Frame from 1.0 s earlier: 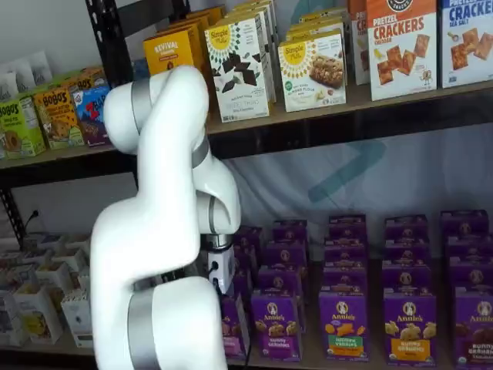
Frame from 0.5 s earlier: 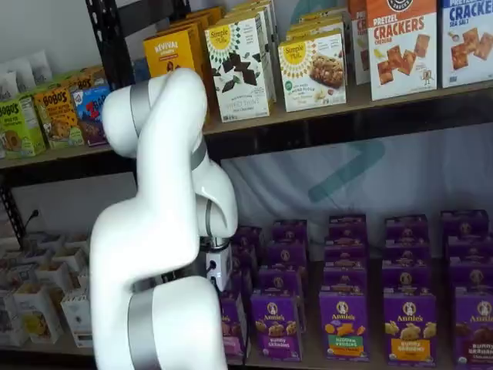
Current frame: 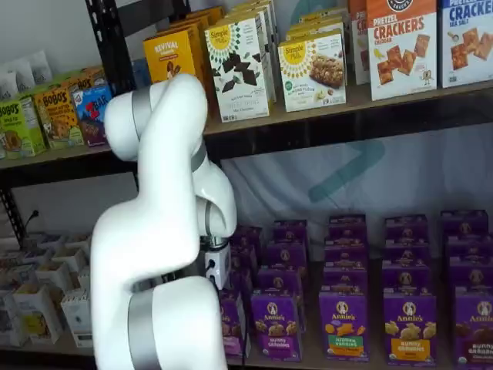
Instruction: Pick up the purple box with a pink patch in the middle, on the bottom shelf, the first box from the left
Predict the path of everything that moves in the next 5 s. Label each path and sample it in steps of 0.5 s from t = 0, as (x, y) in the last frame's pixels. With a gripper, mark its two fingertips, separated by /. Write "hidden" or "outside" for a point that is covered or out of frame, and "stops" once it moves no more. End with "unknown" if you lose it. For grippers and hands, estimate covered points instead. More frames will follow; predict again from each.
gripper: (216, 309)/(225, 287) (216, 309)/(225, 287) (217, 310)/(225, 288) (217, 310)/(226, 289) (219, 312)/(227, 291) (219, 312)/(228, 291) (219, 305)/(228, 284) (221, 308)/(229, 287) (222, 313)/(231, 292) (221, 318)/(229, 296) (221, 321)/(229, 299)

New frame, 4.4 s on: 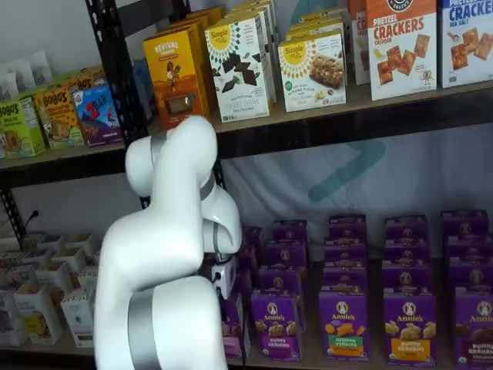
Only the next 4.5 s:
gripper: (221, 317)/(230, 295) (221, 321)/(229, 298) (222, 319)/(228, 302) (222, 319)/(228, 302) (223, 318)/(228, 304) (224, 317)/(227, 307) (224, 316)/(227, 306) (220, 318)/(224, 307) stops

